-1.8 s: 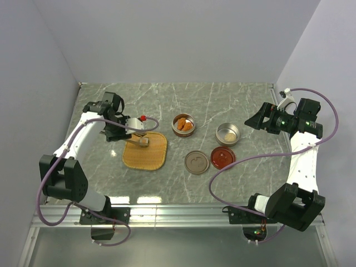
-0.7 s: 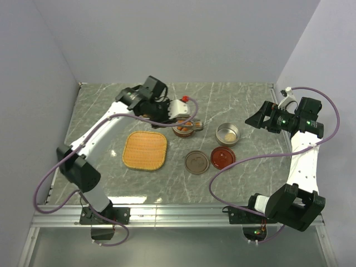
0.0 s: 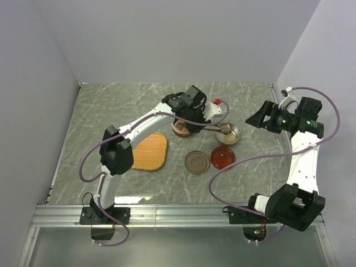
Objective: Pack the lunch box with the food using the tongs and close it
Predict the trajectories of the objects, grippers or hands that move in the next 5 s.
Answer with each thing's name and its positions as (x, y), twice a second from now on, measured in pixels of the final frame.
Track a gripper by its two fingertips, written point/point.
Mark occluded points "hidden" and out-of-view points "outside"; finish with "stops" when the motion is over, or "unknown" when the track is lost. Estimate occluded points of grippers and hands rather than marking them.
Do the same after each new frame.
metal tongs: (204, 126) (204, 126) (205, 124) (198, 117) (165, 118) (126, 143) (124, 156) stops
robot's left gripper: (197, 126)/(199, 132) (198, 126)/(200, 132) (198, 124)/(201, 133) (197, 116)/(201, 124) (156, 114)/(161, 120) (117, 148)/(123, 154) (114, 158)/(120, 166) (113, 155)/(120, 165) (114, 153)/(121, 166) (113, 151)/(122, 165) (140, 132)/(145, 148)
robot's right gripper: (247, 120)/(260, 124) (247, 120)/(260, 124) (247, 120)/(260, 124) (247, 121)/(260, 124) (246, 126)/(260, 128) (245, 131)/(259, 132) (245, 137)/(259, 136) (245, 140)/(260, 137) (241, 142)/(256, 138) (239, 143)/(254, 138) (234, 142)/(249, 137)

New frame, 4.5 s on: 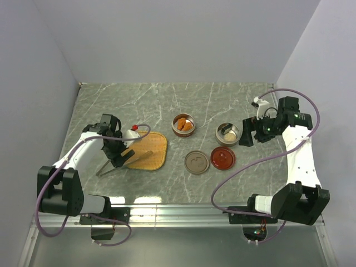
taupe round lid: (197, 162) (197, 162) (197, 162) (197, 162) (197, 162) (198, 153) (197, 128) (191, 106) (191, 97) (191, 91) (192, 91)
robot's left gripper: (113, 152)/(122, 166) (137, 131)/(142, 146) (177, 159)/(173, 167) (191, 168)/(187, 172) (189, 171)/(187, 173) (187, 173)/(187, 173) (192, 141)/(192, 141) (186, 113)/(186, 113) (186, 97)/(186, 97) (189, 86)/(189, 86) (189, 87)/(189, 87)
robot's right gripper: (239, 143)/(254, 138) (235, 143)/(249, 137) (243, 127)/(254, 128) (244, 127)/(254, 130) (245, 127)/(254, 130) (245, 126)/(255, 129) (251, 107)/(262, 107) (238, 106)/(249, 99) (226, 102)/(240, 92) (205, 99)/(218, 90) (196, 97)/(207, 87)

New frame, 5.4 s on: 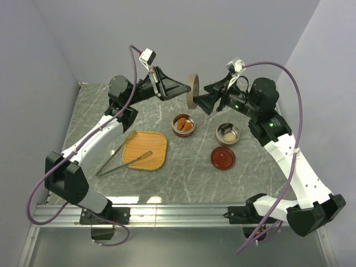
taupe round lid: (193, 91) (192, 88) (187, 80) (186, 74) (190, 76) (196, 79) (202, 82) (212, 98) (224, 124) (229, 128) (231, 128)
robot's left gripper: (190, 87)/(190, 87) (190, 85)/(190, 85) (184, 78)/(184, 78) (180, 69)/(180, 69) (182, 70)/(182, 70) (183, 75)/(183, 75) (183, 83)/(180, 80) (159, 82)/(167, 88) (148, 96)/(160, 106) (147, 99)/(159, 109) (147, 99)/(159, 109)
robot's right gripper: (192, 97)/(203, 87) (204, 85)/(211, 81) (216, 78)/(225, 73) (202, 73)/(204, 70) (190, 73)/(191, 70) (189, 79)/(190, 77) (197, 77)/(197, 77) (217, 100)/(217, 100) (225, 123)/(225, 123) (233, 123)/(233, 123) (232, 126)/(232, 126)

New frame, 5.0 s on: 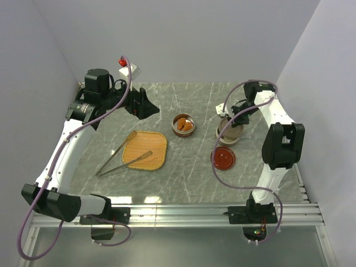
robot's right gripper: (232, 126)/(232, 126) (231, 127)/(231, 127) (230, 131)/(230, 131) (229, 131)/(229, 131) (228, 131)/(228, 131) (229, 132)/(229, 132) (228, 132)/(228, 132) (229, 130)/(229, 130) (228, 129)/(228, 129) (225, 130)/(229, 129) (225, 130)/(231, 130)

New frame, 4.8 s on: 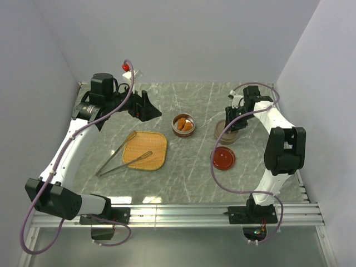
robot's right gripper: (224, 131)/(230, 131) (228, 125)/(233, 124) (235, 121)/(235, 121) (229, 126)/(231, 125) (224, 129)/(227, 128) (221, 132)/(224, 131) (223, 124)/(224, 124) (221, 124)/(221, 124) (219, 128)/(219, 128) (218, 128)/(219, 130) (219, 146)/(225, 140)

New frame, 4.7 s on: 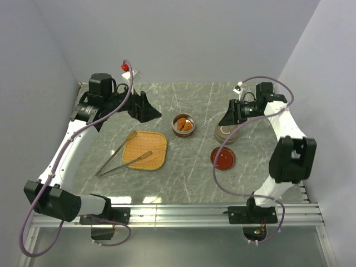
red round lid: (222, 158) (222, 158) (222, 158) (222, 158) (222, 159) (208, 136) (194, 113) (191, 110) (191, 113) stops
robot's left gripper: (151, 106)/(161, 114) (151, 108)/(161, 118) (151, 109)/(160, 119) (151, 110)/(160, 121) (151, 110)/(160, 121) (149, 109)/(159, 119) (152, 102)/(158, 112) (159, 100)/(167, 110) (172, 103)/(184, 115) (176, 106)/(188, 116) (178, 104)/(191, 114)
robot's right gripper: (218, 125)/(224, 124) (219, 167)/(225, 157) (219, 168)/(224, 160) (218, 169)/(220, 165) (215, 170)/(216, 169) (198, 155)/(198, 155) (193, 116)/(193, 116) (194, 107)/(194, 107) (194, 106)/(194, 106) (193, 109)/(193, 109) (192, 108)/(192, 108)

